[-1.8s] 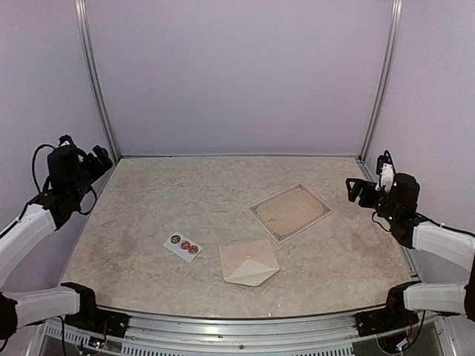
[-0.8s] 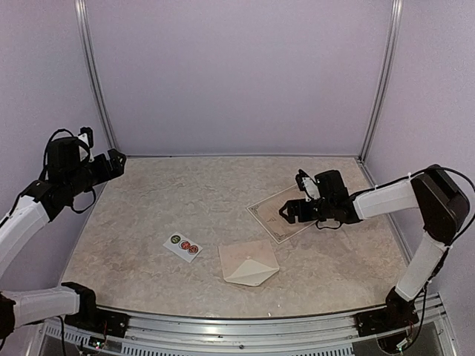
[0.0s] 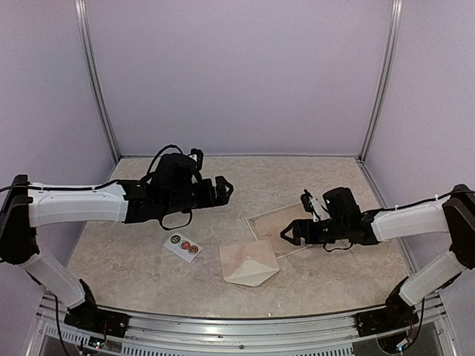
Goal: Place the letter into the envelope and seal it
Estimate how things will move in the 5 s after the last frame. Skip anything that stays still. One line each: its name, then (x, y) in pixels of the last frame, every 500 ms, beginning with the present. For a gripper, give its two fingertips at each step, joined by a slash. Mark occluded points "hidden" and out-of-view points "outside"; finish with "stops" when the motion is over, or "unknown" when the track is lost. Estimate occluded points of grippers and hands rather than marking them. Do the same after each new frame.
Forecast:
lined letter sheet: (288, 228) (291, 228) (291, 228) (289, 226) (287, 225) (288, 221) (290, 200) (289, 166) (288, 169) (284, 167) (279, 171)
robot's left gripper: (204, 193)/(232, 188) (246, 208)/(266, 205) (252, 225)/(268, 223) (255, 226)/(269, 225) (256, 227)/(269, 225) (255, 227)/(268, 225) (237, 204)/(254, 202) (222, 187)/(244, 184) (244, 171)/(254, 169) (249, 173)/(249, 173) (244, 177)/(245, 177)
robot's right gripper: (282, 234)/(302, 234) (324, 211)/(342, 218) (322, 221)/(337, 229) (318, 221)/(332, 230) (305, 220)/(319, 230) (306, 223)/(311, 227) (311, 200)/(311, 200) (318, 171)/(318, 171) (312, 157)/(312, 157) (310, 154)/(309, 154) (307, 166)/(302, 164)

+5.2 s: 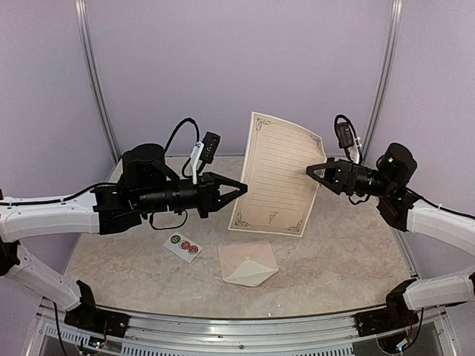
lined letter sheet: (278, 177) (283, 186) (294, 152) (299, 139) (300, 145) (284, 165) (267, 186) (254, 197) (266, 196) (272, 195) (272, 196)
robot's left gripper: (246, 188)/(246, 188) (242, 196)/(243, 197) (229, 178)/(244, 187) (249, 184)/(262, 188) (257, 172)/(258, 172) (246, 177)/(247, 177) (236, 190)/(237, 190) (233, 197)/(233, 197) (233, 194)/(233, 195) (224, 189)/(224, 189) (226, 184)/(226, 185)
robot's right gripper: (307, 170)/(302, 167) (308, 168)/(308, 168) (326, 144)/(326, 144) (336, 132)/(336, 132) (335, 136)/(335, 136) (339, 141)/(339, 137) (327, 156)/(338, 158) (308, 175)/(318, 176) (296, 190)/(298, 188) (311, 193)/(301, 184) (307, 208)/(290, 195)

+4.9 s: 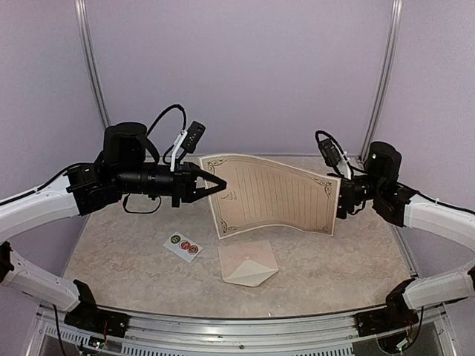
lined letter sheet: (273, 195) (264, 202) (247, 206) (246, 197) (250, 194) (245, 209) (251, 206) (246, 203) (242, 203) (242, 199) (242, 195)
robot's left gripper: (225, 184)/(225, 185) (232, 187)/(232, 187) (235, 186)/(235, 186) (228, 183)/(228, 183) (232, 196)/(232, 196) (224, 191)/(224, 191) (215, 194)/(215, 194) (207, 193)/(207, 193) stops
robot's right gripper: (308, 205)/(292, 193) (295, 217)/(276, 202) (268, 224)/(253, 207) (261, 230)/(247, 213) (251, 210)/(243, 194) (248, 205)/(240, 193) (265, 200)/(265, 190) (283, 205)/(280, 196) (292, 206)/(283, 196) (294, 208)/(283, 197) (278, 198)/(278, 197)

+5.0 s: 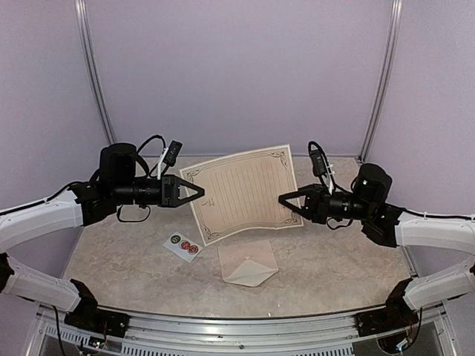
lined letter sheet: (243, 194) (238, 205) (236, 240) (237, 248) (232, 251) (229, 254) (227, 255) (229, 256) (231, 251) (233, 235) (234, 227)
pink envelope: (249, 262) (249, 262) (250, 265) (248, 273) stops
robot's left gripper: (203, 192)/(203, 192) (216, 205)/(216, 205) (220, 234)/(221, 234) (218, 242)/(228, 236) (217, 244)/(231, 234) (212, 244)/(228, 231) (210, 241)/(221, 232) (212, 243)/(218, 237) (215, 243)/(215, 243) (220, 221)/(220, 221) (220, 212)/(220, 212)
robot's right gripper: (279, 199)/(279, 198) (252, 206)/(252, 206) (240, 239)/(240, 239) (237, 248)/(237, 248) (235, 252)/(235, 252) (230, 255)/(231, 255) (229, 256)/(231, 256) (222, 263)/(232, 256) (217, 266)/(234, 256) (248, 223)/(261, 217) (249, 231)/(246, 223)

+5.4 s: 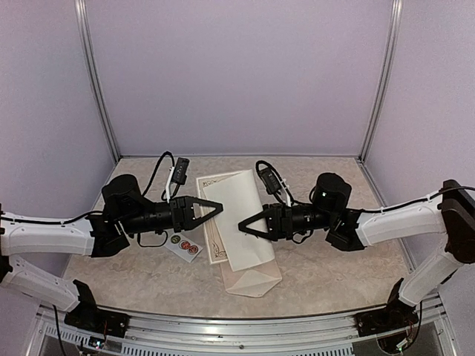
lined letter sheet: (235, 220) (235, 217) (235, 213) (236, 211) (239, 211) (241, 207) (243, 204) (243, 204) (241, 202) (238, 203) (237, 204)
robot's left gripper: (221, 207)/(222, 207) (225, 214)/(227, 214) (226, 217)/(229, 217) (228, 226)/(231, 226) (218, 224)/(221, 225) (218, 226)/(218, 226) (223, 227)/(223, 227) (225, 229)/(226, 229) (228, 231)/(228, 231) (227, 233)/(227, 233) (216, 227)/(219, 227)
robot's right gripper: (239, 226)/(237, 223) (235, 220)/(236, 220) (233, 215)/(235, 216) (234, 208)/(236, 210) (239, 212)/(240, 213) (243, 208)/(243, 209) (244, 203)/(245, 204) (244, 203)/(244, 205) (243, 202)/(243, 204) (238, 203)/(238, 204) (239, 206)/(240, 207)

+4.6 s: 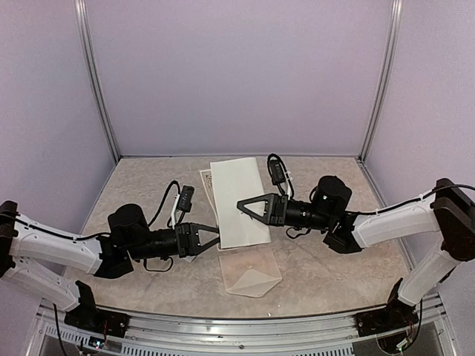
lined letter sheet: (237, 203) (237, 205) (238, 209) (235, 209) (235, 211) (235, 212) (238, 220) (242, 220) (240, 222) (238, 225) (235, 225)
robot's left gripper: (226, 233)/(226, 233) (212, 223)/(216, 223) (216, 223)/(224, 220) (224, 224)/(228, 222) (225, 223)/(228, 222) (226, 223)/(227, 223) (227, 233)/(227, 233) (232, 231)/(231, 231) (233, 226)/(233, 227) (235, 230)/(236, 230) (236, 229)/(237, 229)
robot's right gripper: (238, 205)/(238, 206) (239, 207)/(240, 207) (239, 211)/(240, 211) (234, 213)/(236, 213) (233, 218)/(236, 216) (236, 218)/(243, 215) (251, 210)/(246, 206) (245, 218)/(241, 216) (236, 218)/(236, 217) (232, 221)/(234, 220) (229, 220)/(232, 218)

